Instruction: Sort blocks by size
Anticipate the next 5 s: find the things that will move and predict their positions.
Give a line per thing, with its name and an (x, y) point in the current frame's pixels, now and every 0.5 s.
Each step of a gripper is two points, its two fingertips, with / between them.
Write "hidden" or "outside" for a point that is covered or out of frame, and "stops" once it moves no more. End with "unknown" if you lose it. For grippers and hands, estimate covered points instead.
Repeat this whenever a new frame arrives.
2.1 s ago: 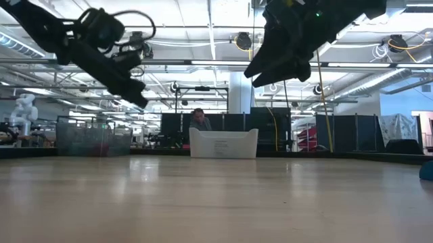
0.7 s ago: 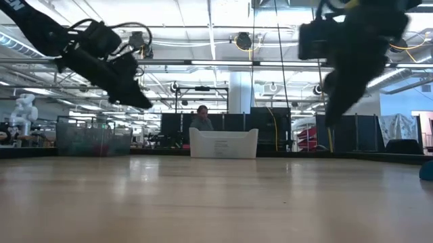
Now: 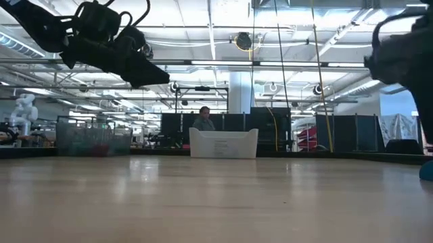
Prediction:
blue block: (430, 171) (428, 171) (376, 147) (290, 103) (228, 76) (220, 75) (211, 88) (209, 89) (209, 85) (208, 82) (185, 89)
robot's left gripper: (169, 81)/(168, 77) (169, 81)/(169, 77) (172, 70)/(168, 68) (169, 35)/(158, 35) (174, 37)/(161, 44) (205, 53)/(191, 63) (223, 61)/(204, 75) (221, 67)/(198, 88) (215, 69)/(202, 81) (214, 73)/(206, 81) (214, 78)/(211, 84)
robot's right gripper: outside outside (422, 167)/(431, 169) (284, 96)/(291, 106) (223, 75)/(230, 86) (218, 74)/(225, 85) (206, 92)/(213, 105) (206, 82)/(212, 95) (202, 76)/(209, 90) (196, 66)/(207, 90) (234, 35)/(246, 61)

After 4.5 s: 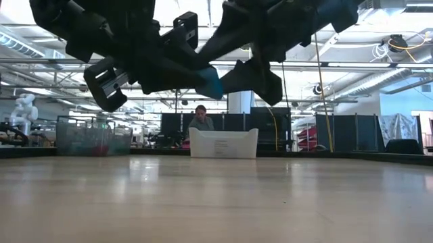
blue block: (208, 82) (185, 89) (161, 95) (142, 106) (130, 123) (117, 140) (115, 144) stops
robot's left gripper: (214, 73)/(206, 81) (214, 78)/(211, 84) (178, 87)/(178, 91) (136, 98)/(138, 101) (105, 112)/(108, 115) (101, 116)/(110, 122) (127, 113)/(134, 115) (154, 62)/(156, 57) (137, 16)/(137, 15) (115, 24)/(115, 23) (102, 29)/(102, 29)
robot's right gripper: (196, 66)/(207, 90) (234, 35)/(246, 61) (276, 41)/(287, 59) (276, 36)/(288, 56) (275, 36)/(288, 56) (277, 38)/(289, 56) (275, 43)/(286, 53) (290, 1)/(290, 2) outside (308, 22)/(308, 22) (320, 25)/(320, 25)

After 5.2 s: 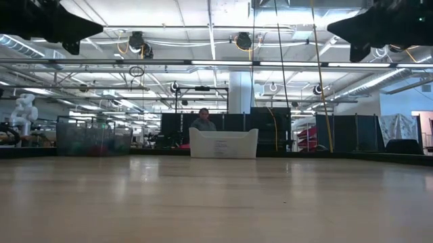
robot's left gripper: (102, 29)/(102, 29) (102, 30)/(102, 30) (108, 45)/(108, 45) (112, 60)/(112, 60) stops
robot's right gripper: (325, 27)/(325, 27) (331, 40)/(331, 40) (333, 53)/(333, 53) (337, 63)/(337, 63) (340, 64)/(340, 64) (336, 71)/(336, 71) (337, 67)/(337, 67) stops

